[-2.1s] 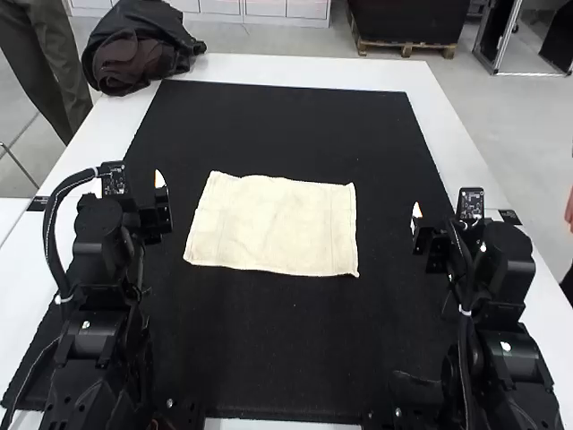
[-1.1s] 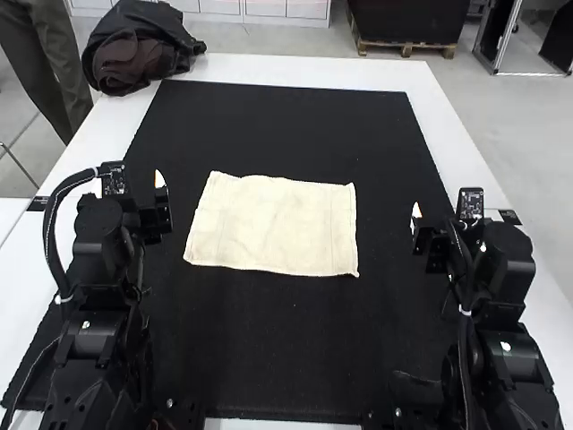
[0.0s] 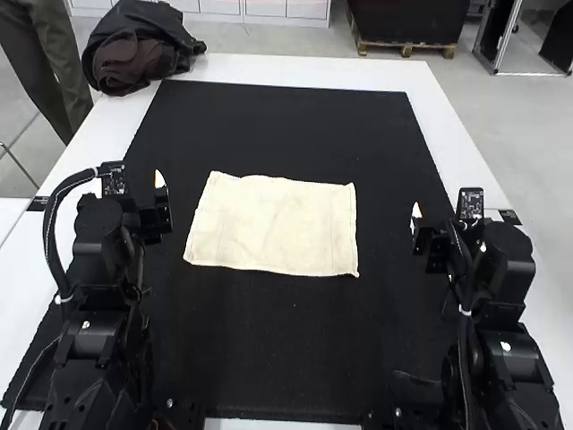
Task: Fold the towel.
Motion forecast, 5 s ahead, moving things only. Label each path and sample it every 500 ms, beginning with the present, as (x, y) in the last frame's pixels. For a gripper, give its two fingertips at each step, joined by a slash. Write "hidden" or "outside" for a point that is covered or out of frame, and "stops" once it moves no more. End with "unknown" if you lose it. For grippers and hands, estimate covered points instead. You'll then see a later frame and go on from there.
robot's left gripper: (108, 184)/(157, 175) (108, 184)/(158, 175) (108, 184)/(157, 175) (108, 183)/(157, 174) (91, 142)/(145, 136) (83, 64)/(141, 69) (118, 97)/(166, 108) (150, 158)/(189, 166) (175, 195)/(209, 194) (184, 197)/(215, 196) (186, 186)/(216, 185)
robot's right gripper: (420, 204)/(465, 200) (420, 204)/(465, 200) (420, 204)/(465, 200) (420, 204)/(465, 199) (436, 172)/(487, 164) (447, 92)/(496, 88) (422, 146)/(460, 151) (406, 163)/(441, 165) (377, 181)/(410, 180) (365, 189)/(395, 188) (352, 198)/(381, 195)

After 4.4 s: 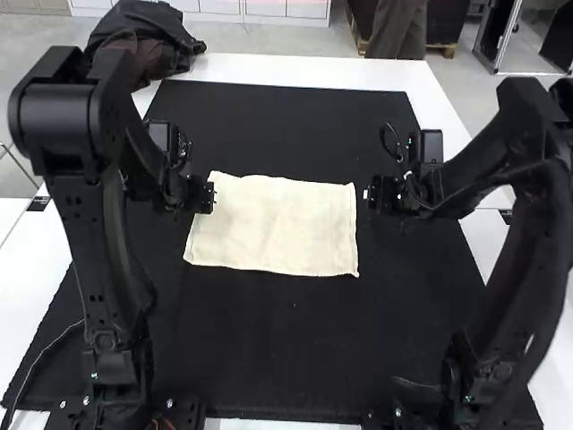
cream towel: (276, 224) (276, 224) (276, 224) (276, 224) (276, 224) (275, 223) (274, 218) (273, 219) (271, 225) (270, 231) (269, 238)
robot's left gripper: (183, 196)/(214, 195) (185, 187)/(216, 187) (187, 186)/(217, 186) (188, 186)/(216, 188) (189, 191)/(215, 194) (210, 191)/(210, 191) (205, 169)/(205, 169) (202, 167)/(202, 167) (197, 171)/(197, 171) (190, 185)/(190, 185) (187, 196)/(187, 196)
robot's right gripper: (367, 190)/(398, 190) (354, 199)/(383, 196) (345, 200)/(372, 197) (343, 196)/(370, 193) (341, 197)/(367, 193) (353, 194)/(354, 194) (355, 174)/(355, 174) (357, 173)/(357, 173) (358, 183)/(358, 183) (361, 192)/(361, 192) (363, 210)/(363, 210)

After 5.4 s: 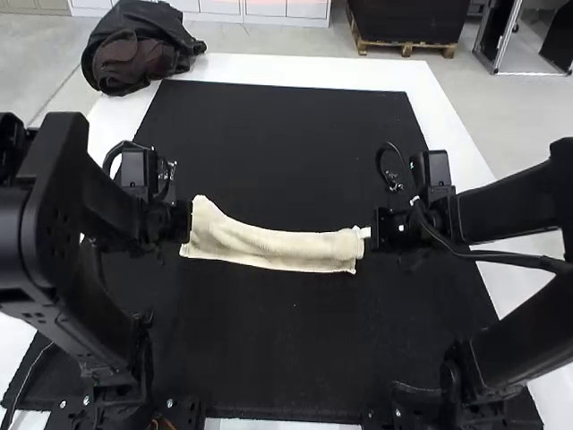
cream towel: (269, 245) (270, 246) (270, 247) (270, 247) (270, 247) (270, 247) (276, 242) (271, 240) (265, 237) (255, 236) (244, 234)
robot's left gripper: (187, 214)/(187, 214) (169, 218)/(199, 220) (154, 202)/(192, 205) (146, 182)/(186, 184) (146, 184)/(185, 186) (144, 181)/(184, 183) (144, 182)/(185, 185) (143, 182)/(184, 185) (129, 184)/(170, 184) (118, 180)/(160, 178) (122, 183)/(163, 181)
robot's right gripper: (363, 227)/(363, 227) (357, 230)/(376, 227) (356, 227)/(383, 221) (350, 240)/(378, 234) (336, 244)/(362, 236) (338, 248)/(354, 243) (351, 236)/(351, 236) (346, 211)/(346, 211) (305, 217)/(305, 217) (272, 213)/(272, 213) (240, 213)/(240, 213)

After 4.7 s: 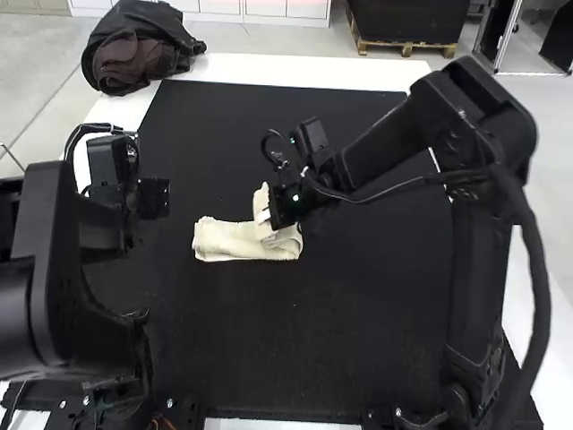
cream towel: (250, 236) (241, 233) (239, 234) stops
robot's left gripper: (120, 181)/(162, 179) (122, 183)/(163, 181) (122, 185)/(164, 184) (122, 185)/(164, 183) (122, 185)/(164, 183) (122, 185)/(164, 183) (122, 184)/(164, 181) (122, 184)/(164, 181) (122, 167)/(163, 162) (147, 101)/(188, 97) (134, 55)/(181, 51)
robot's right gripper: (259, 213)/(259, 213) (229, 212)/(229, 212) (220, 209)/(220, 209) (201, 219)/(217, 212) (201, 202)/(214, 195) (221, 191)/(221, 191) (220, 208)/(220, 208) (223, 232)/(223, 232) (224, 175)/(224, 175) (279, 42)/(279, 42) outside

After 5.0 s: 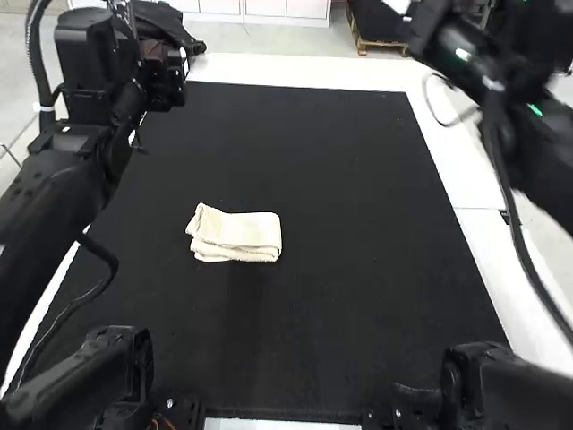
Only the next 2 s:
robot's left gripper: (134, 55)/(181, 51) (81, 20)/(143, 13) (76, 53)/(140, 51) (124, 119)/(178, 130) (145, 178)/(190, 187)
robot's right gripper: outside (475, 5)/outside (504, 44)/(571, 50) (441, 137)/(494, 136) (420, 201)/(465, 202)

